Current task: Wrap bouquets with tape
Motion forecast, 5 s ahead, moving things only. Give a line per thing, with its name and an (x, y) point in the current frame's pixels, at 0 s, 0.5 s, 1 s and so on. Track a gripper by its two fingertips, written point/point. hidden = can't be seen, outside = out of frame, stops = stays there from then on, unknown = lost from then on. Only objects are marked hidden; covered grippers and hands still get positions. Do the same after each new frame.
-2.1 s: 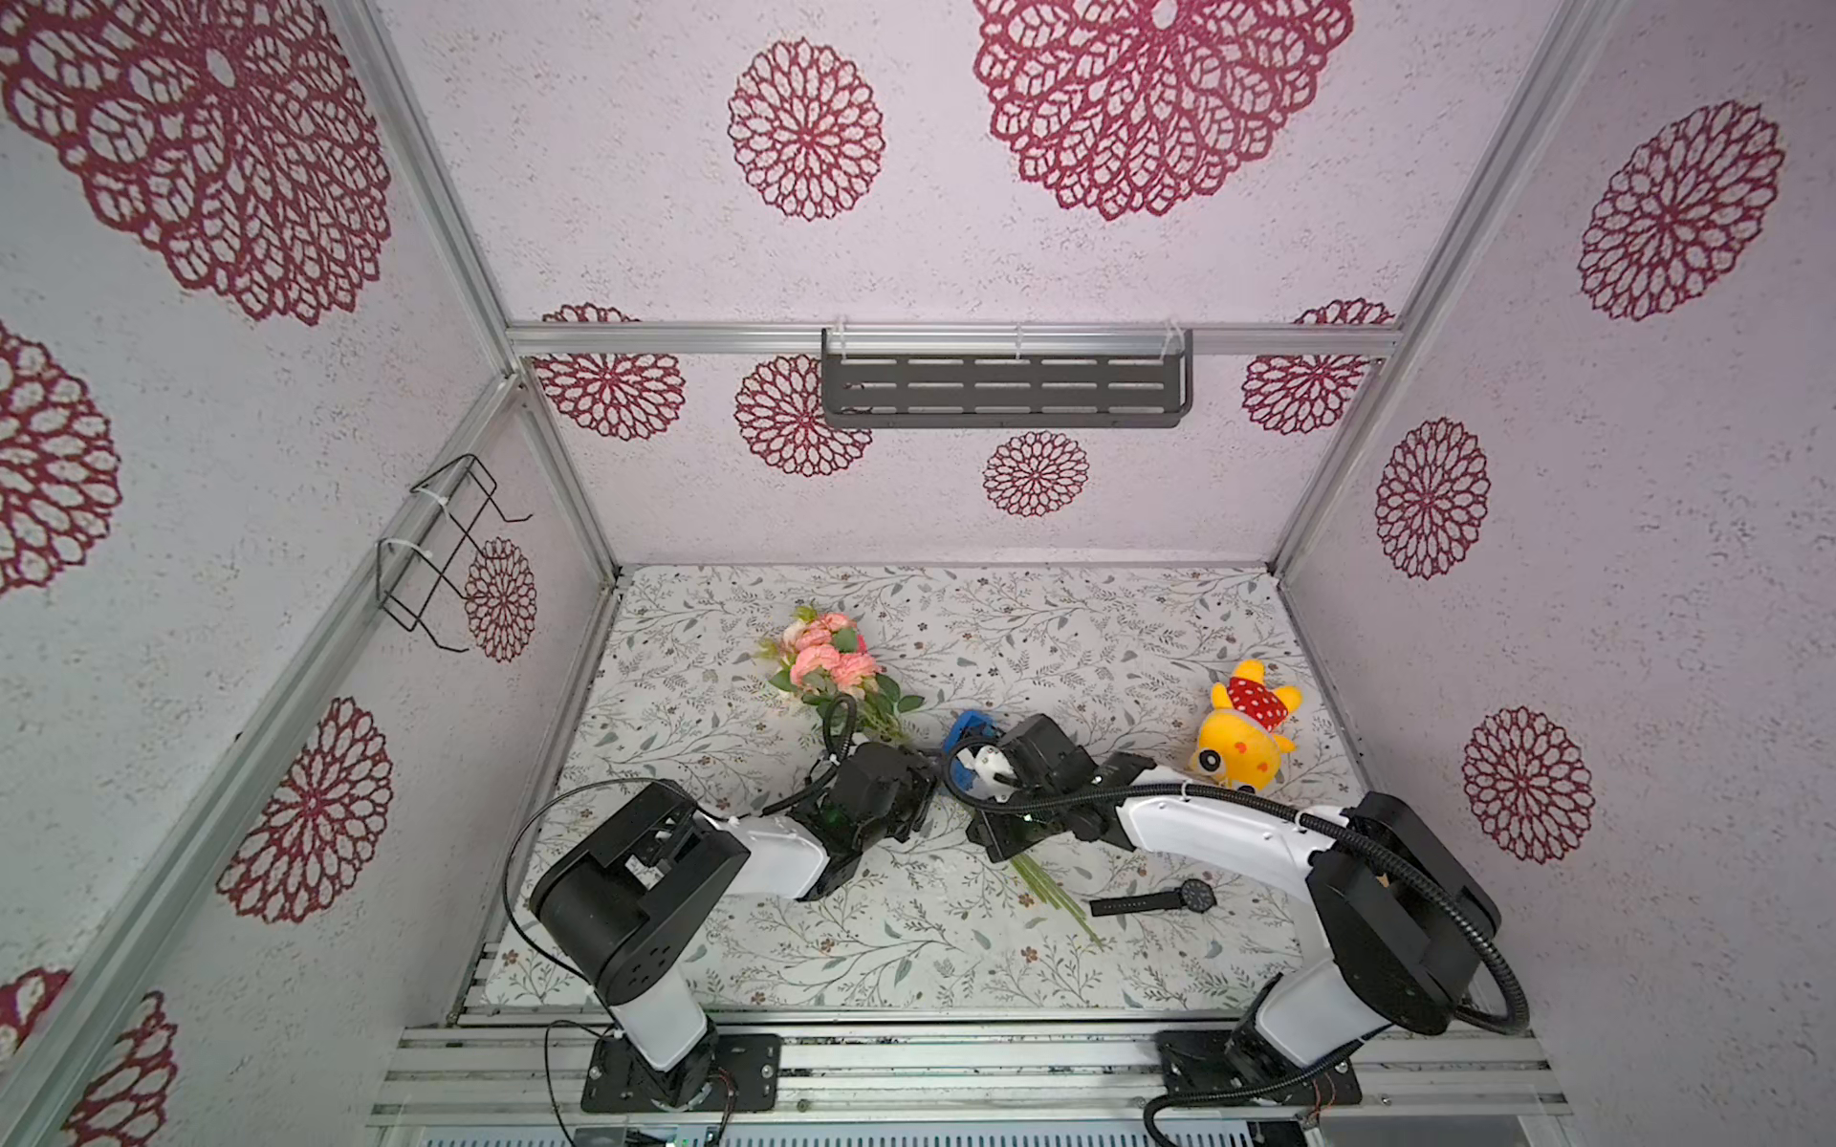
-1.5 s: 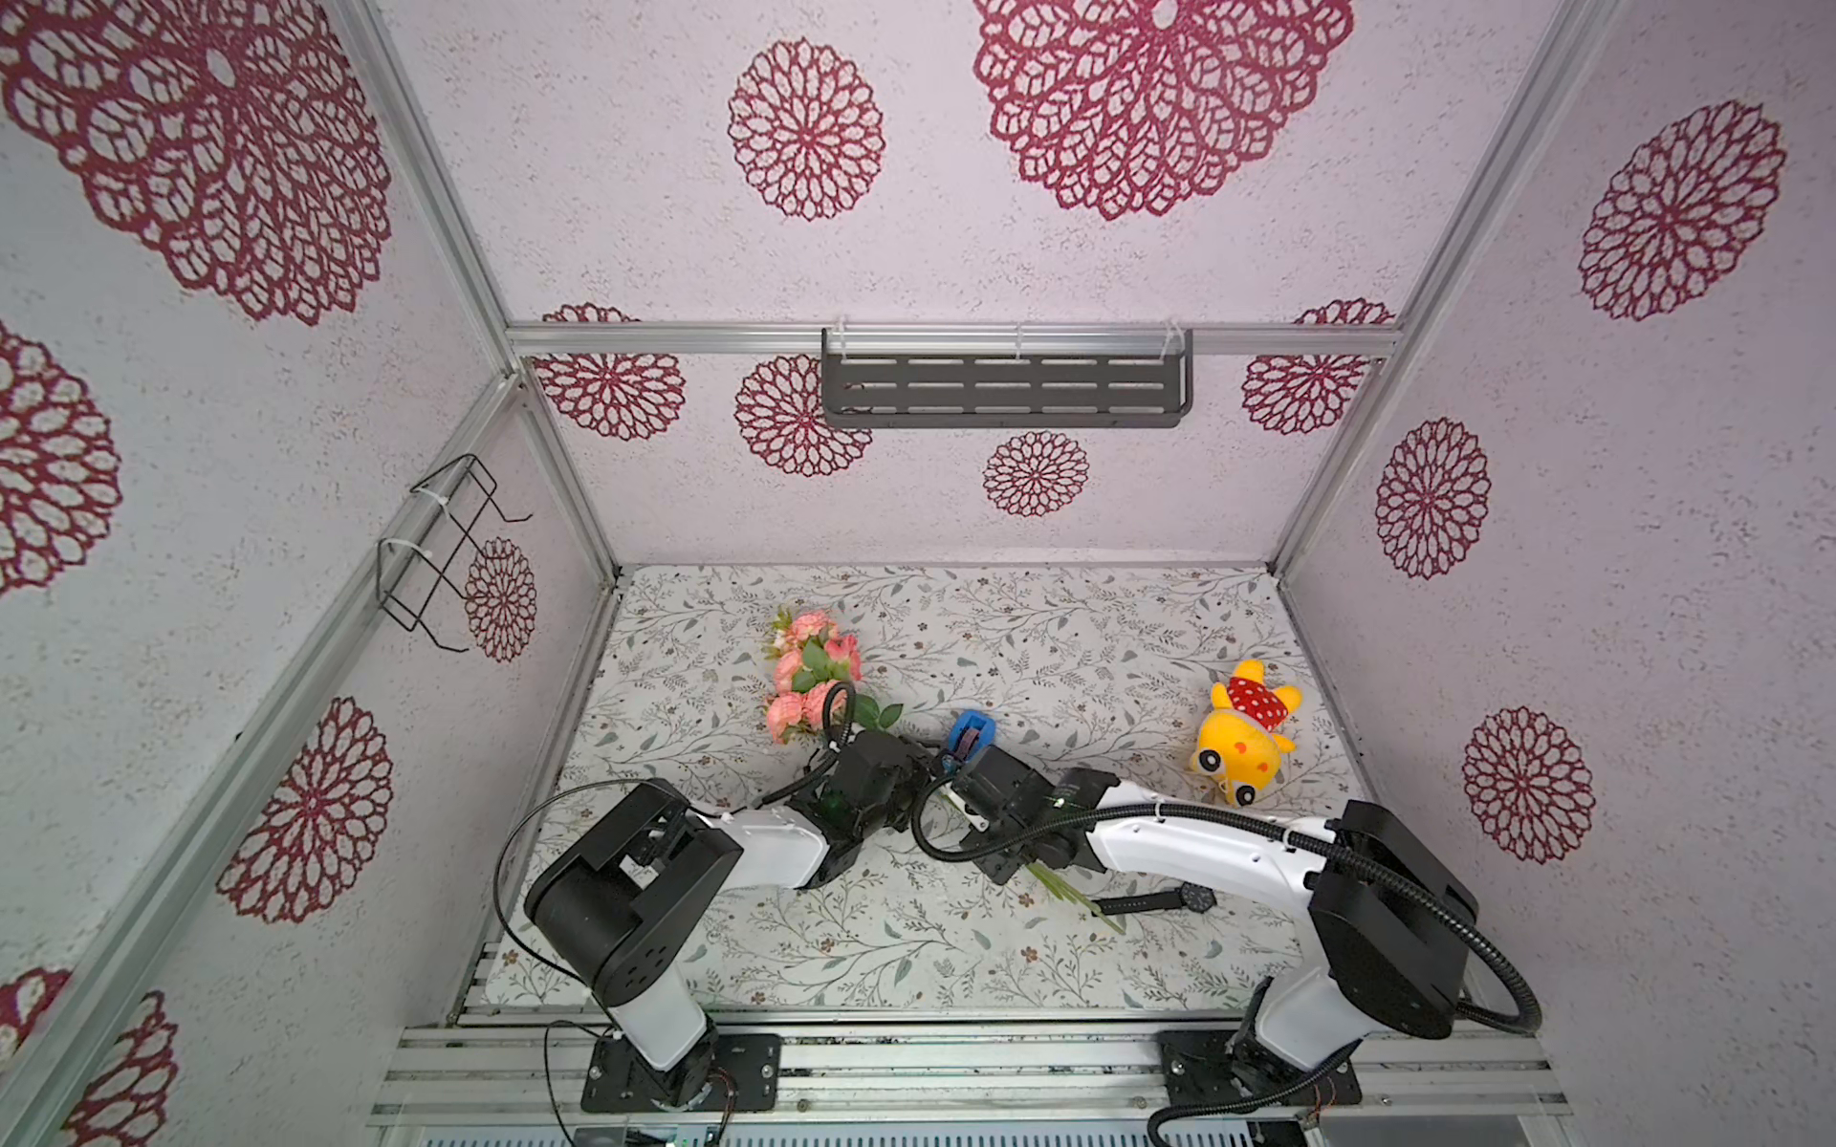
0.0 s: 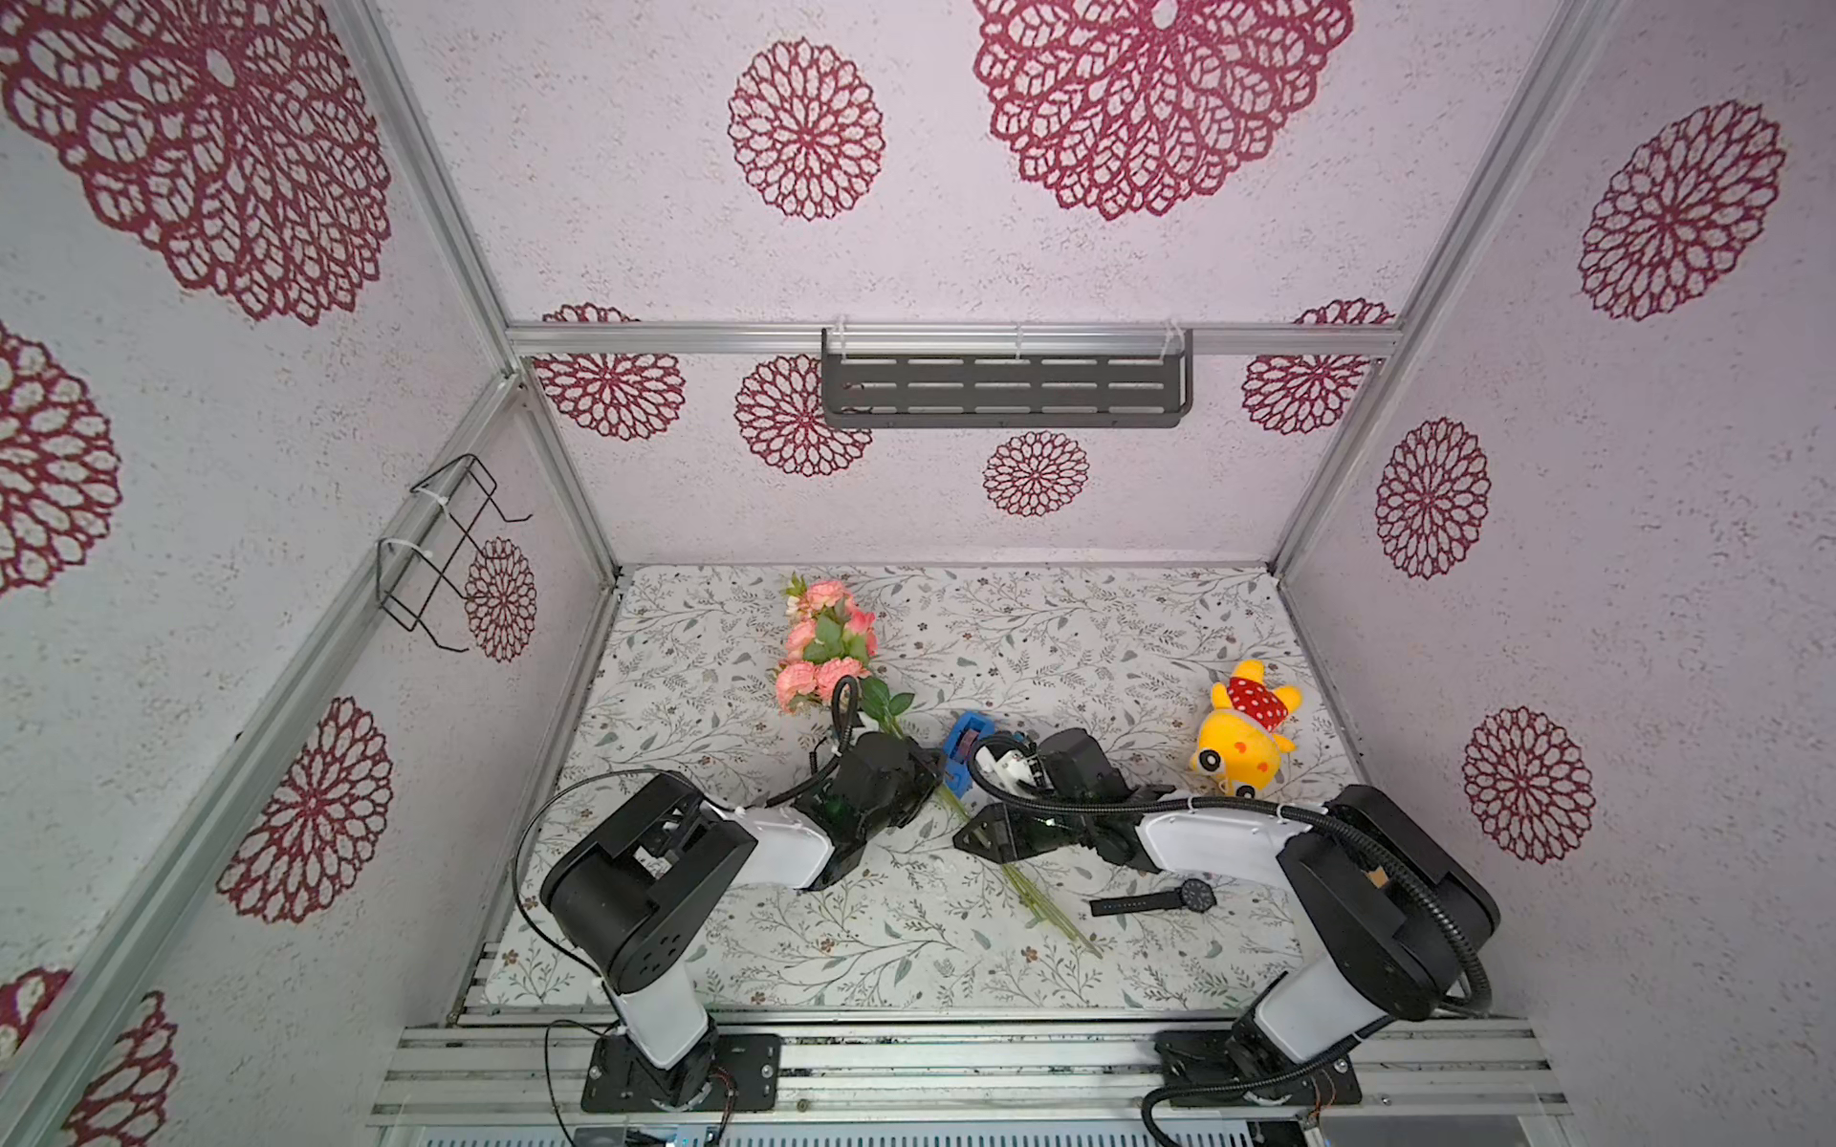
robot's right gripper: (956, 841)/(971, 838) (972, 811)/(976, 809) (998, 808)/(1002, 806) (992, 809)/(996, 807) (985, 817)/(988, 814) (961, 825)/(987, 816) (960, 819)/(963, 818) (978, 827)/(983, 825) (986, 827)/(991, 824) (980, 830)/(984, 827) (982, 808)/(1007, 797)

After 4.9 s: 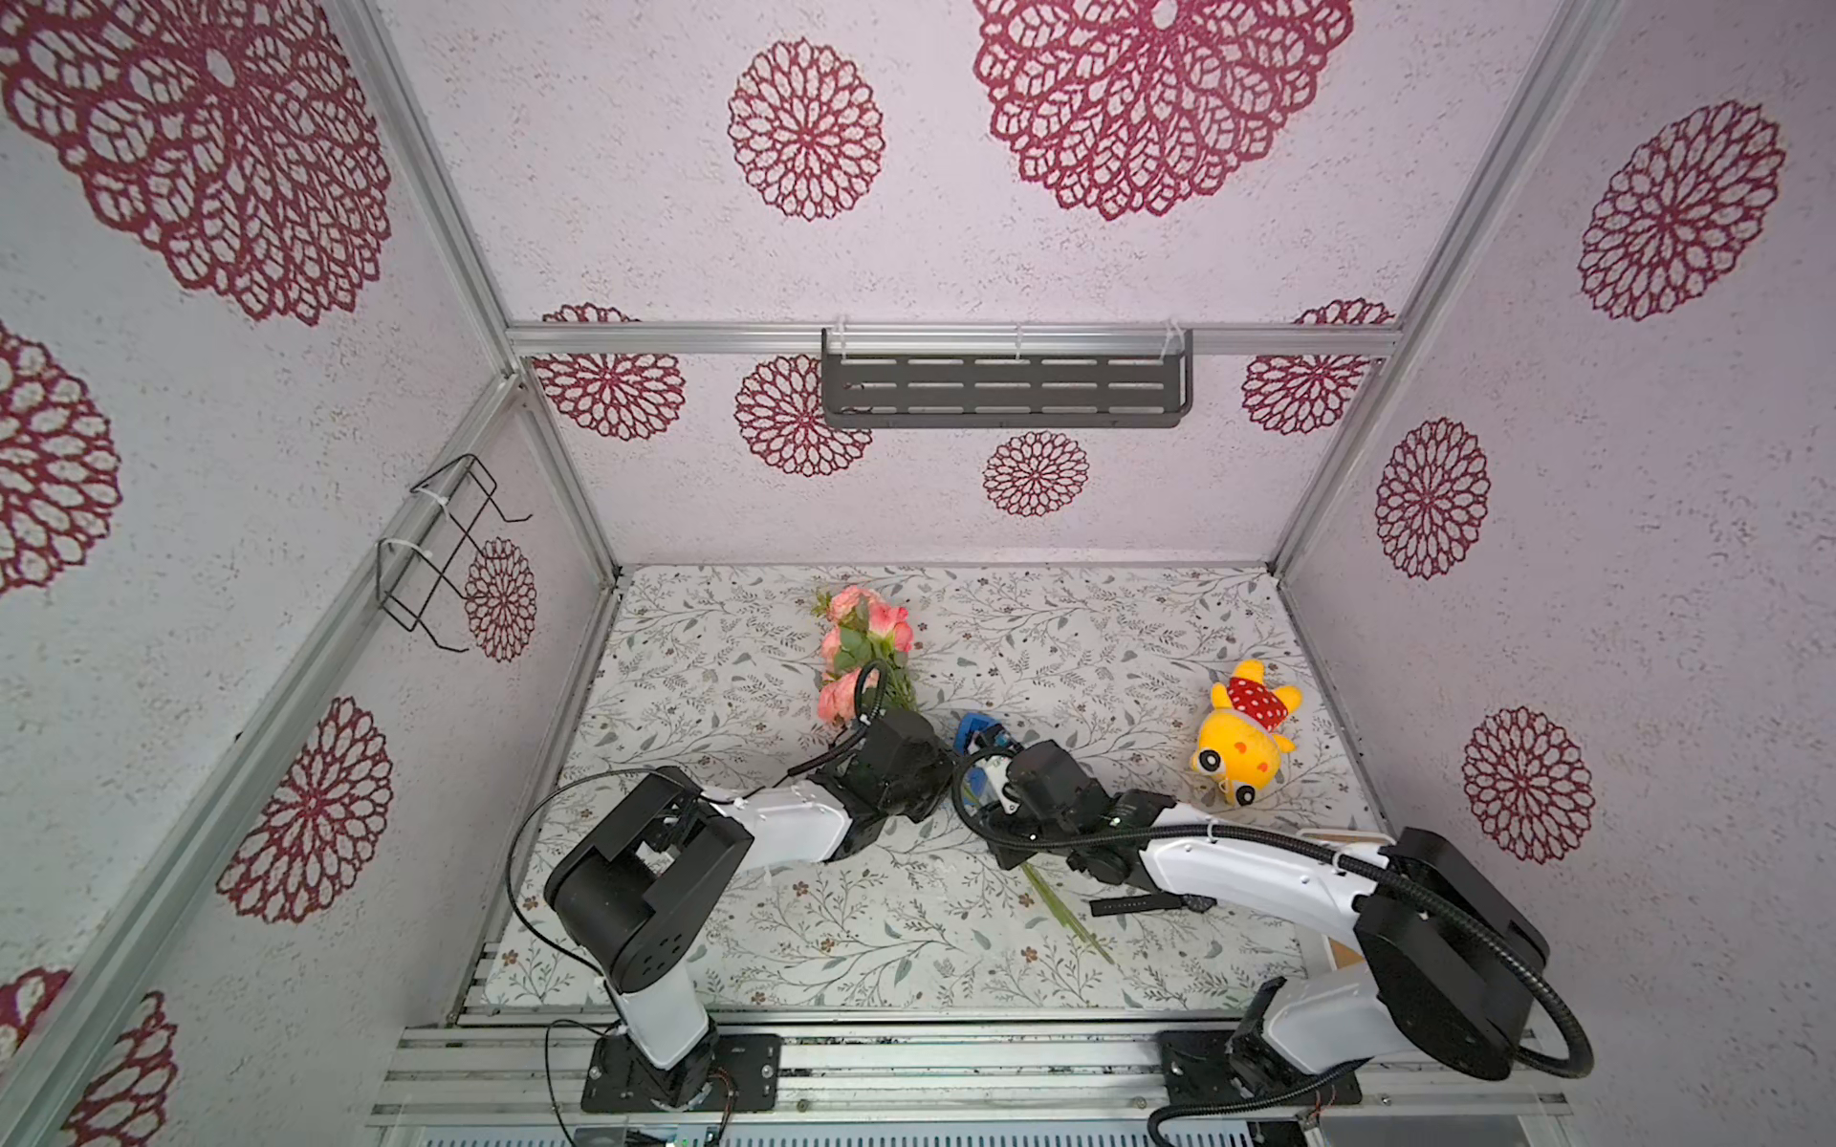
robot's left gripper: (957, 760)/(959, 756) (940, 750)/(942, 746) (947, 734)/(950, 731) (950, 729)/(953, 727) (966, 722)/(970, 718) (955, 748)/(975, 723) (973, 739)/(975, 736) (974, 737)/(976, 734) (966, 741)/(977, 727) (974, 762)/(993, 740) (978, 756)/(981, 752)
robot's right gripper: (974, 822)/(994, 812) (990, 781)/(1018, 775) (975, 773)/(1010, 774) (967, 781)/(995, 785) (959, 801)/(962, 802) (975, 819)/(979, 817) (991, 817)/(998, 813) (982, 806)/(1006, 801) (988, 802)/(990, 802) (994, 810)/(997, 807) (992, 807)/(1012, 794)

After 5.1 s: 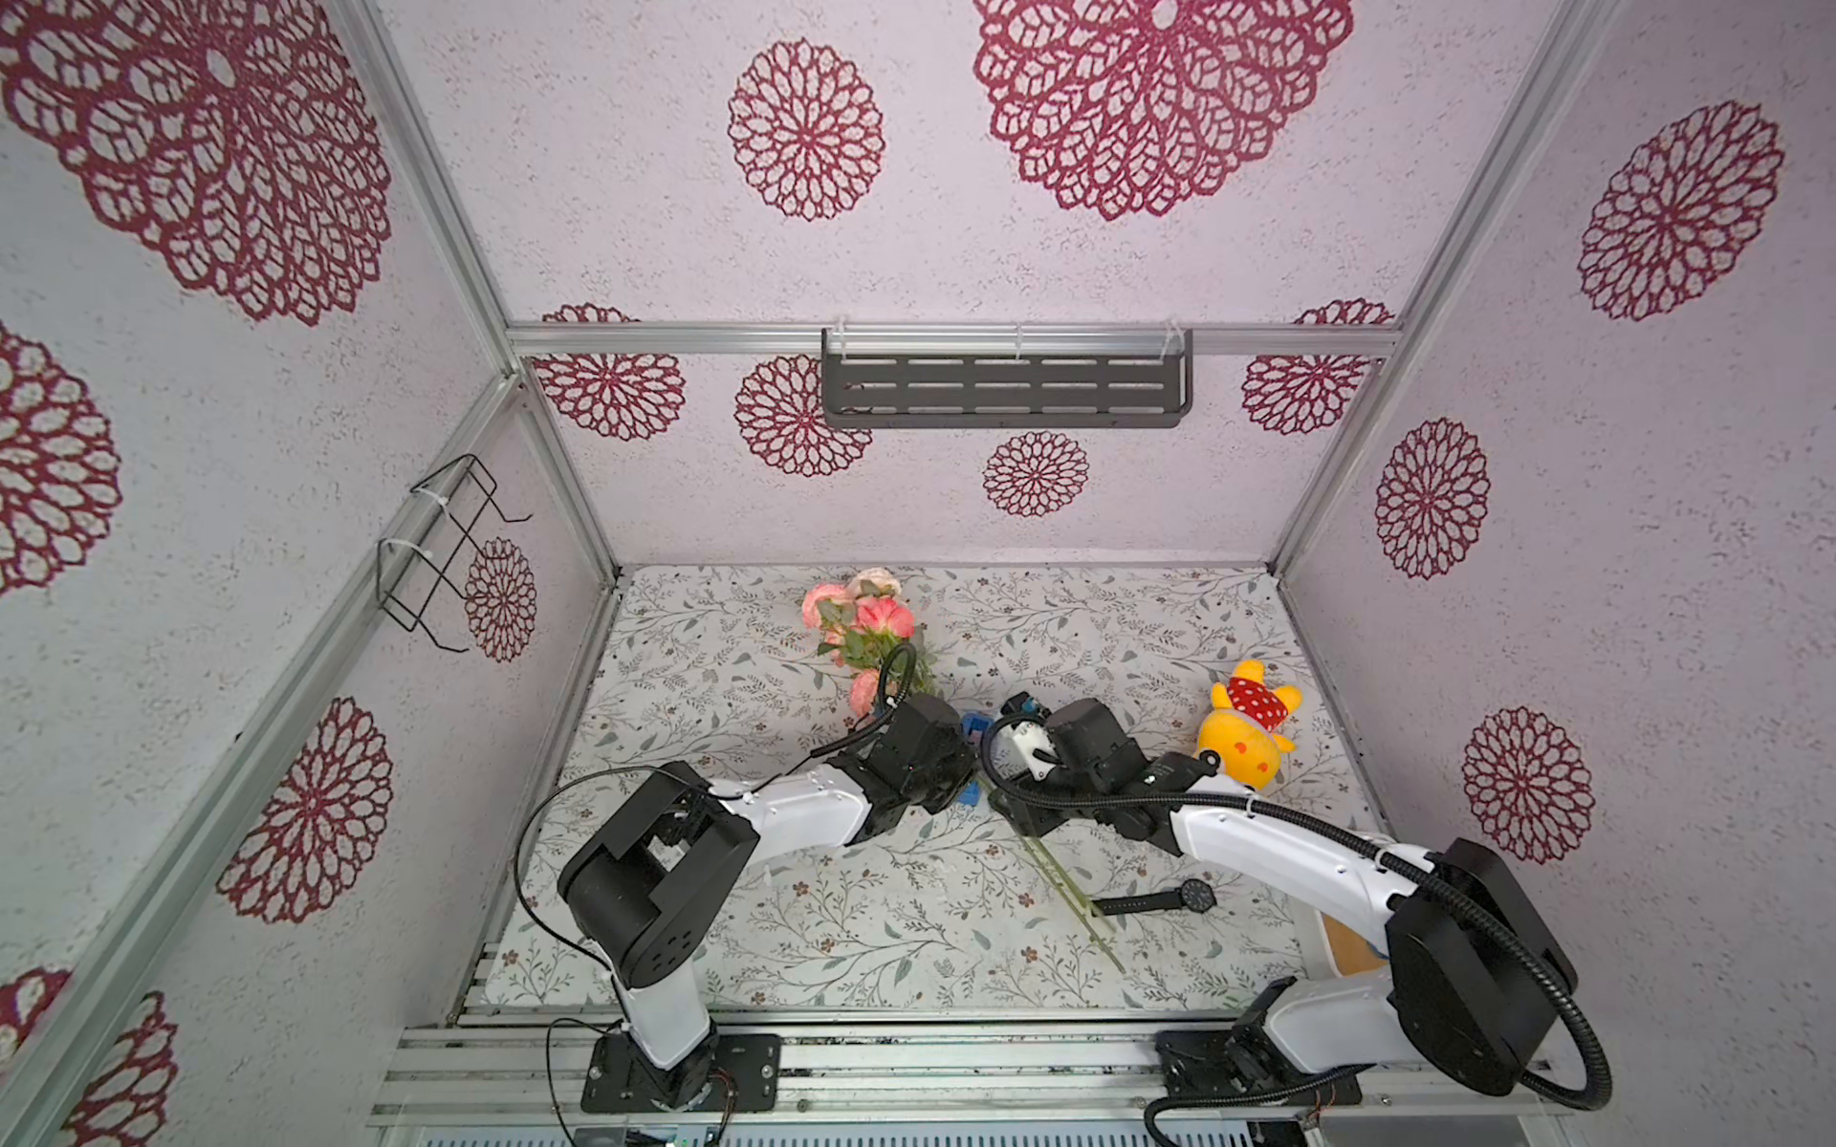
robot's right gripper: (993, 800)/(1023, 783) (981, 715)/(1010, 707) (978, 713)/(995, 708) (1002, 725)/(1020, 723) (988, 718)/(1023, 718) (947, 789)/(979, 795) (953, 802)/(956, 802) (957, 801)/(961, 799) (969, 812)/(1001, 804) (963, 815)/(977, 819) (971, 809)/(974, 809)

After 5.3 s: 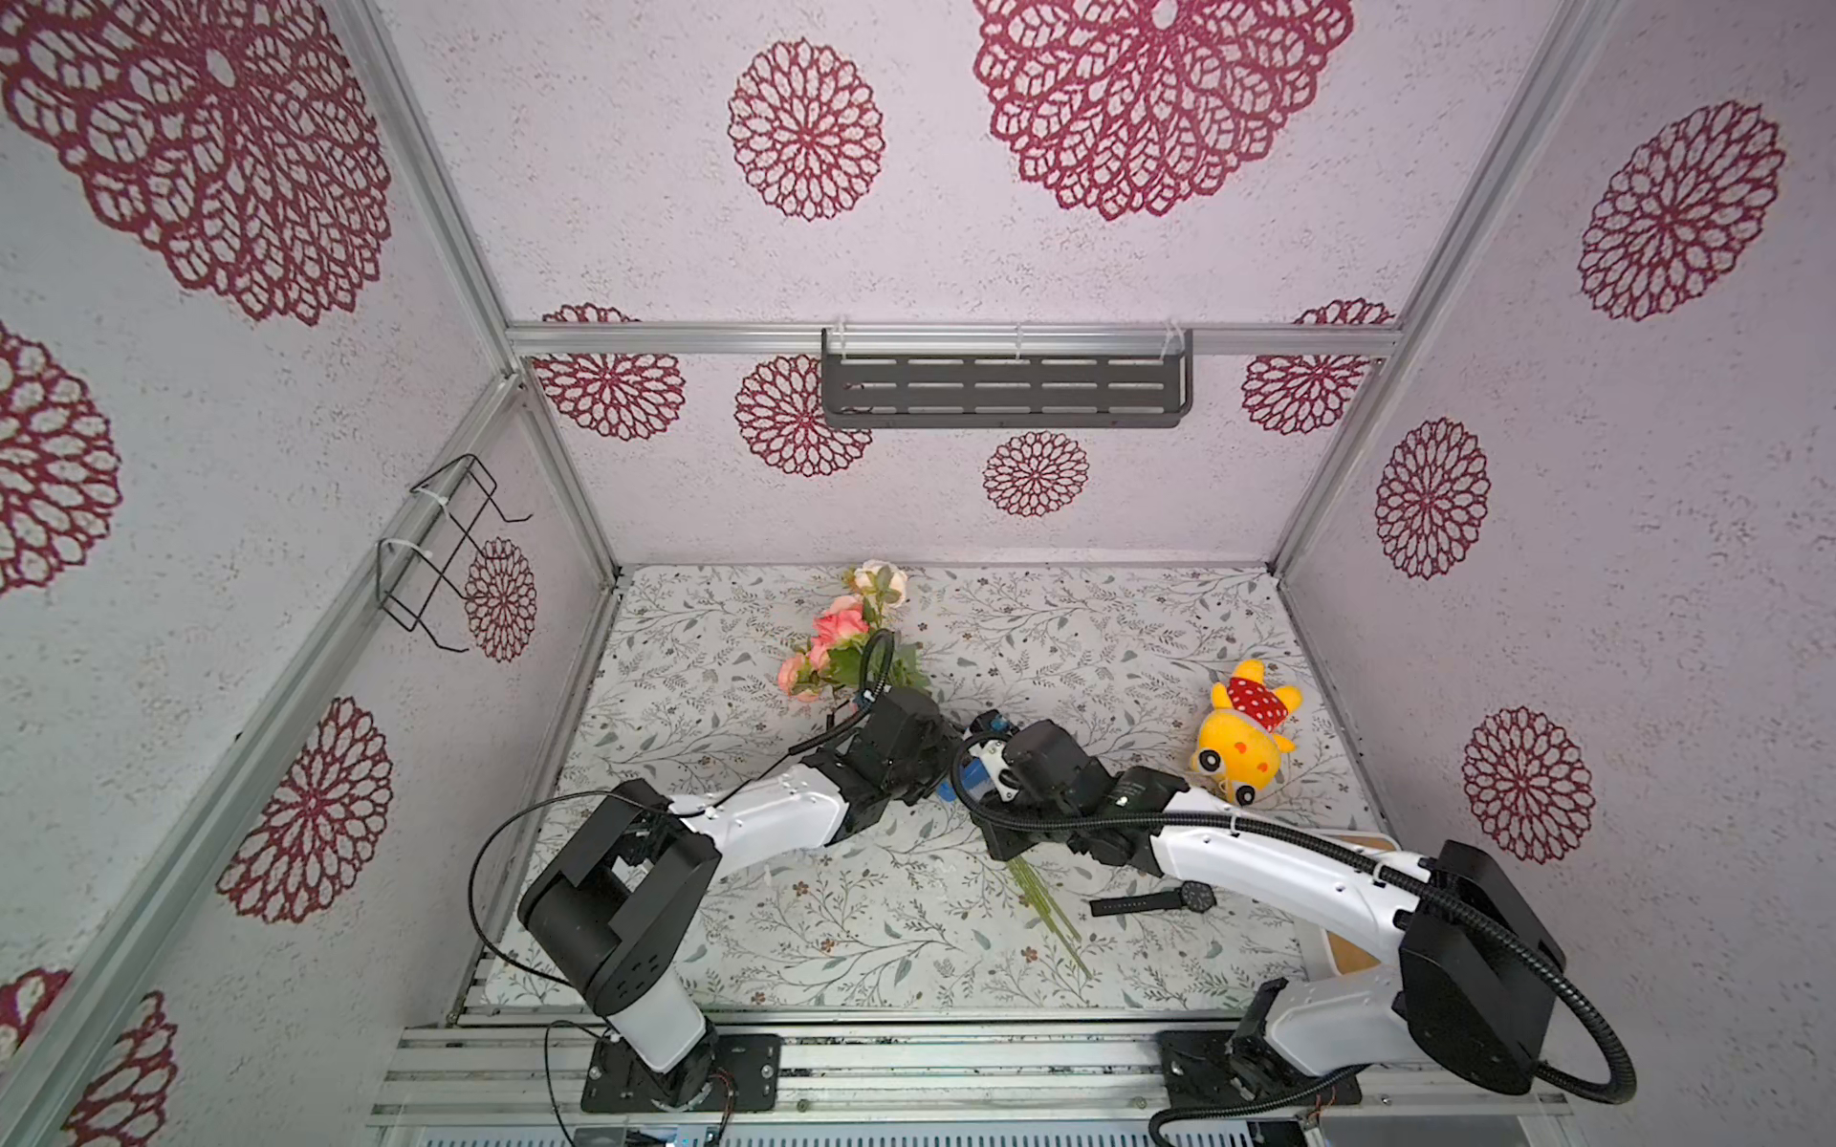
robot's right gripper: (973, 818)/(977, 816) (971, 819)/(982, 812) (967, 818)/(991, 819) (977, 806)/(982, 806) (981, 816)/(987, 812) (968, 829)/(995, 812) (967, 823)/(990, 828) (967, 812)/(993, 810) (968, 834)/(999, 814) (971, 842)/(1004, 819) (979, 829)/(1020, 822)

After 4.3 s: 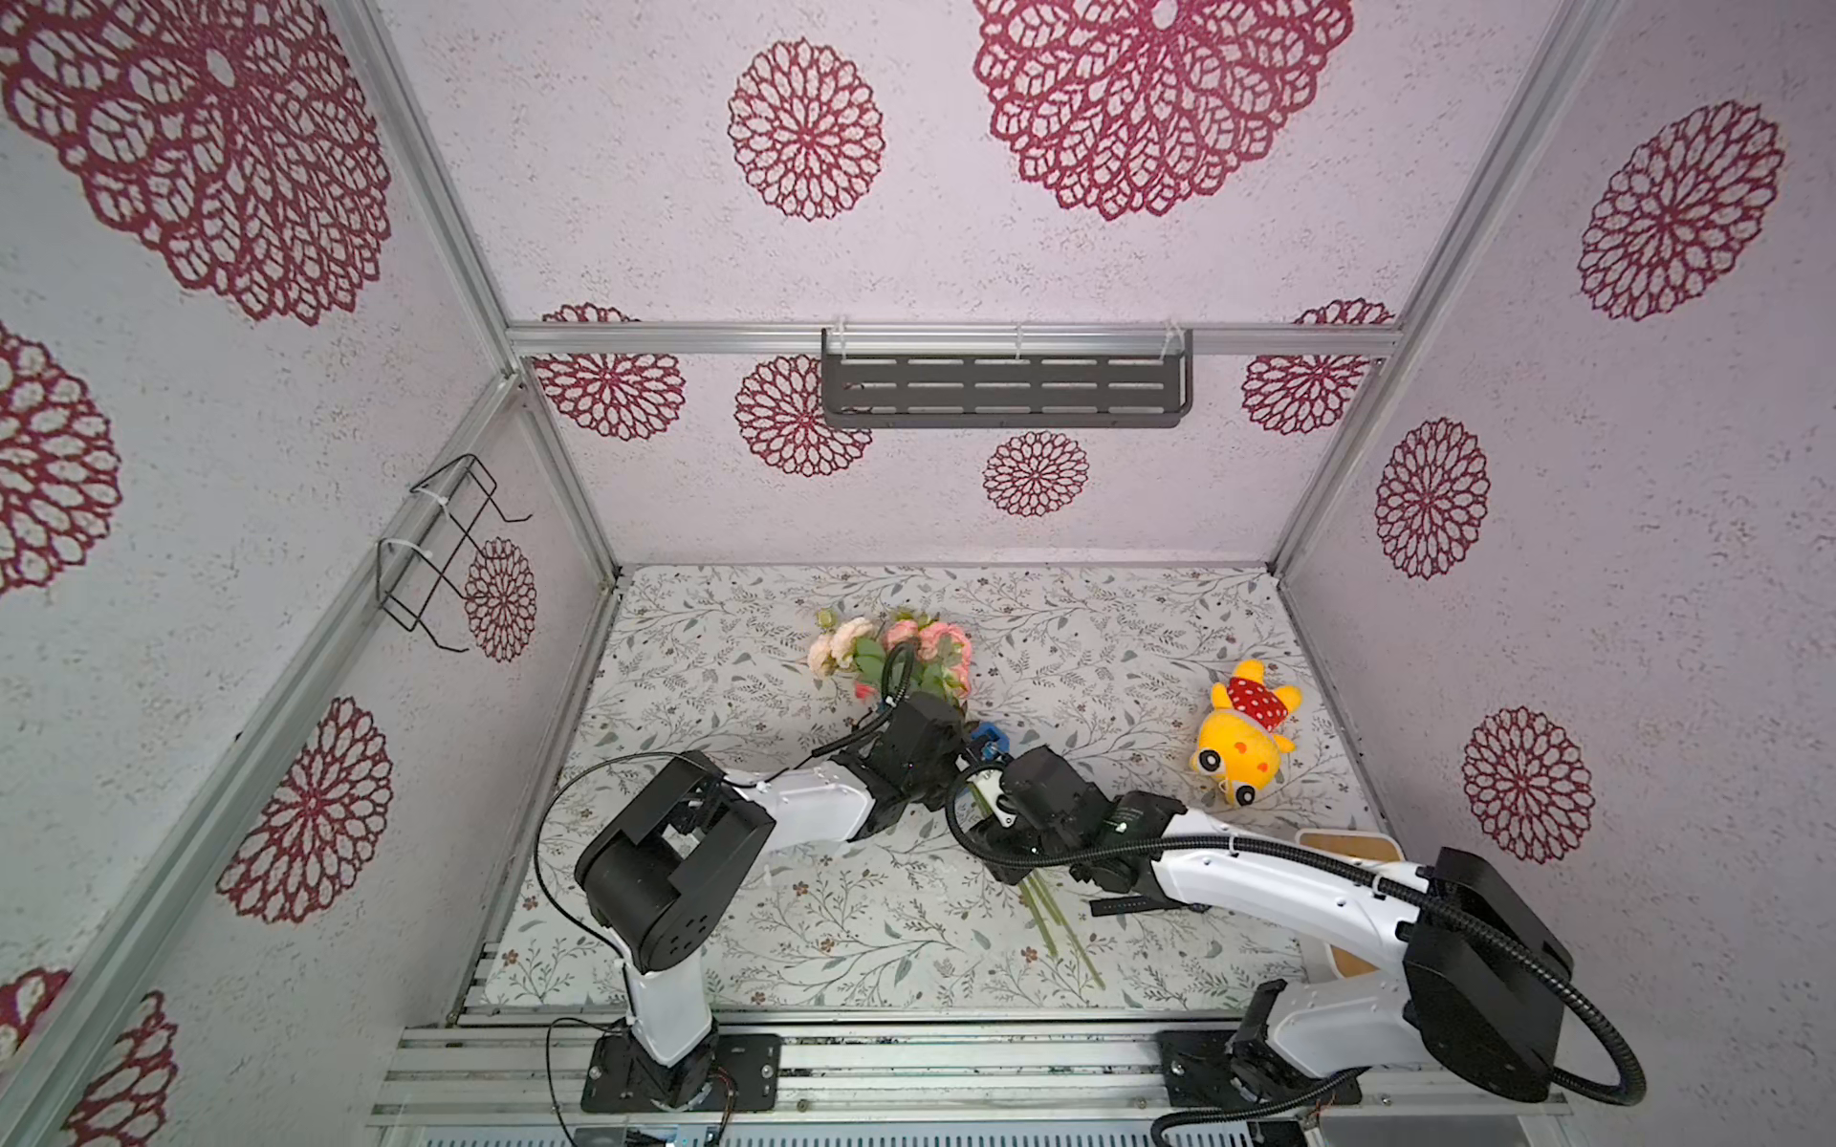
pink flower bouquet: (944, 766) (938, 763) (936, 760) (933, 756) (929, 754) (924, 754) (912, 764) (902, 770) stops
robot's left gripper: (978, 754)/(980, 751) (974, 750)/(976, 746) (971, 741)/(974, 739) (970, 740)/(972, 737) (959, 748)/(974, 727) (961, 752)/(969, 745) (950, 765)/(954, 760) (938, 769)/(943, 765) (928, 768)/(932, 764) (916, 787)/(921, 783) (917, 792)/(923, 789)
robot's right gripper: (967, 842)/(996, 818) (974, 838)/(1024, 822) (979, 822)/(995, 824) (973, 822)/(986, 824) (986, 822)/(990, 821) (985, 824)/(990, 821) (974, 812)/(1007, 799) (985, 754)/(1017, 751) stops

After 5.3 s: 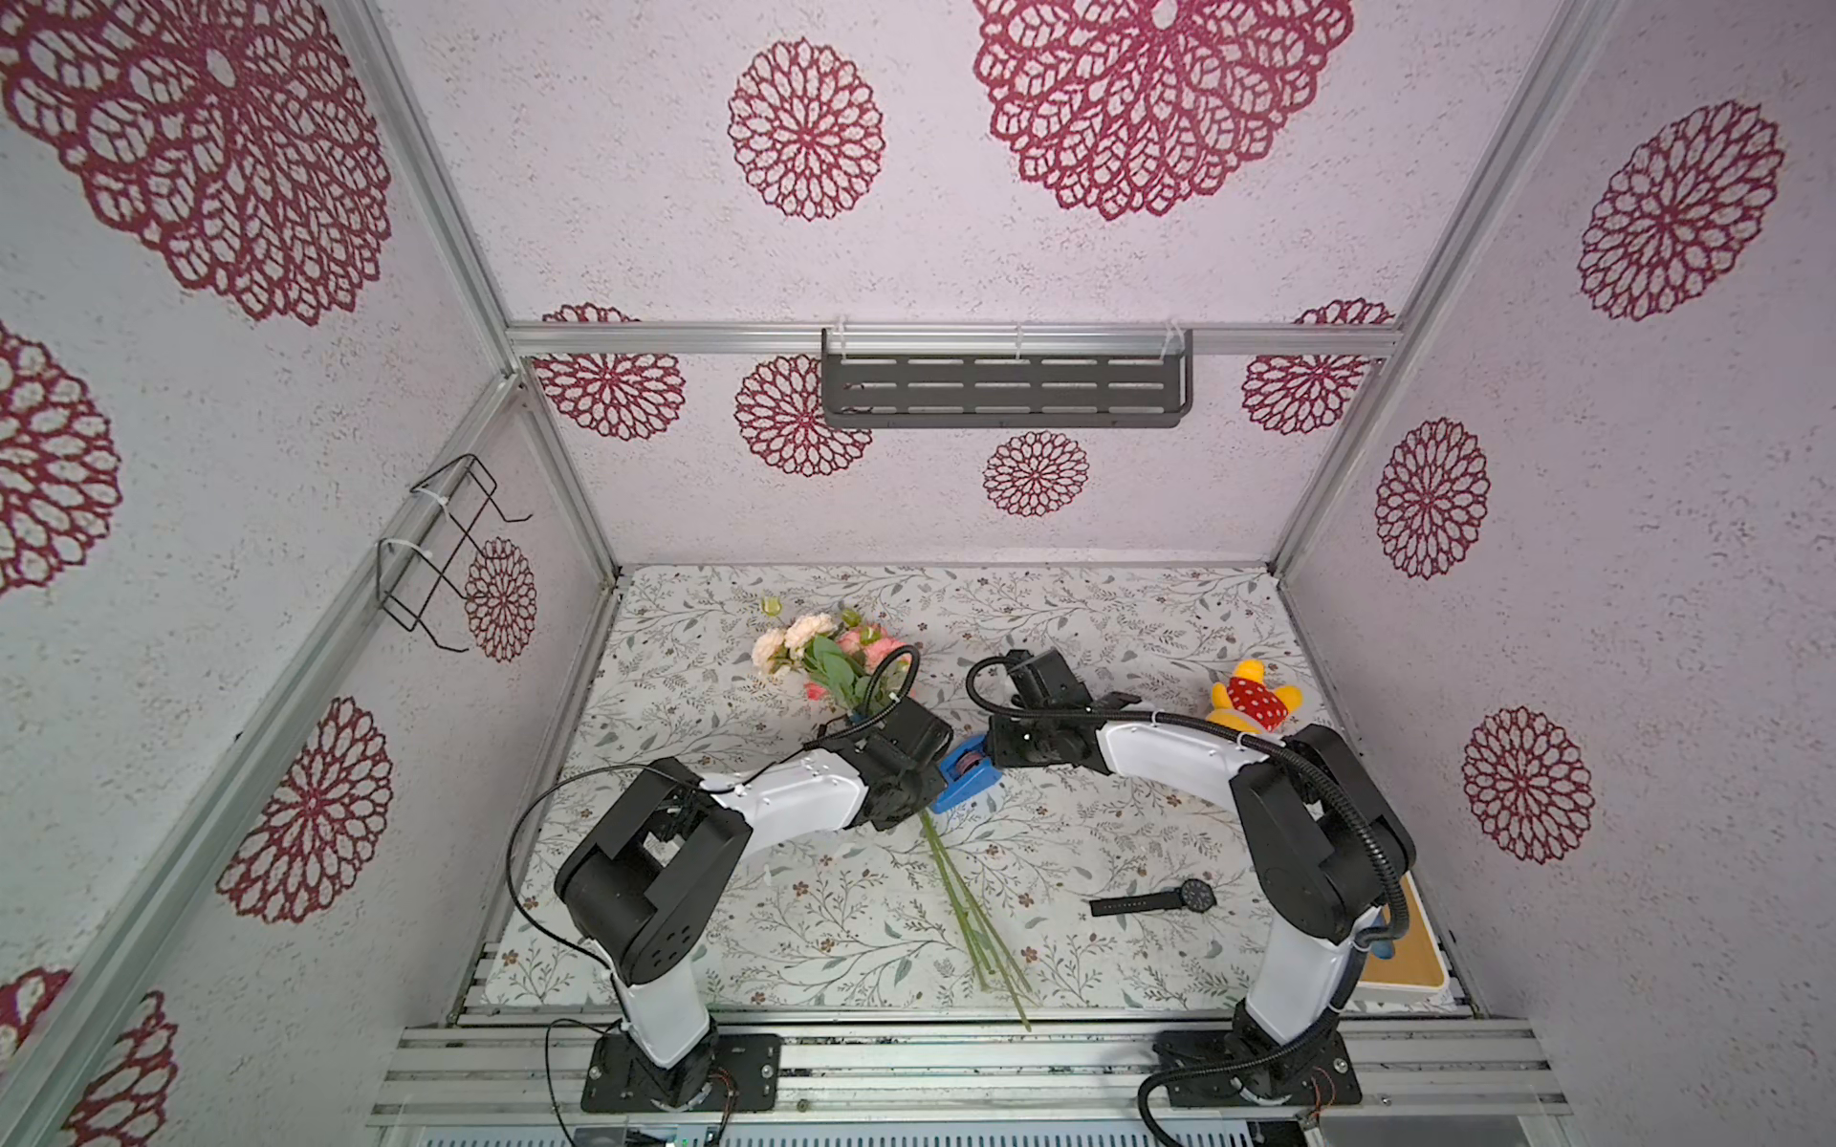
pink flower bouquet: (892, 777) (890, 777) (884, 779) (881, 782) (878, 786) (875, 789) (873, 789) (870, 789) (865, 791) stops
robot's left gripper: (916, 791)/(922, 787) (914, 782)/(920, 779) (912, 798)/(918, 794) (893, 784)/(898, 780) (905, 803)/(910, 799) (903, 808)/(908, 804) (902, 805)/(907, 801) (899, 802)/(903, 797) (893, 801)/(898, 796) stops
robot's right gripper: (986, 746)/(1005, 746) (989, 745)/(1007, 746) (989, 745)/(1008, 746) (989, 746)/(1008, 746) (1000, 742)/(1030, 741) (936, 770)/(957, 769) (919, 776)/(932, 776) (921, 788)/(929, 789) (923, 792)/(930, 792) (914, 792)/(928, 791) (904, 792)/(922, 791)

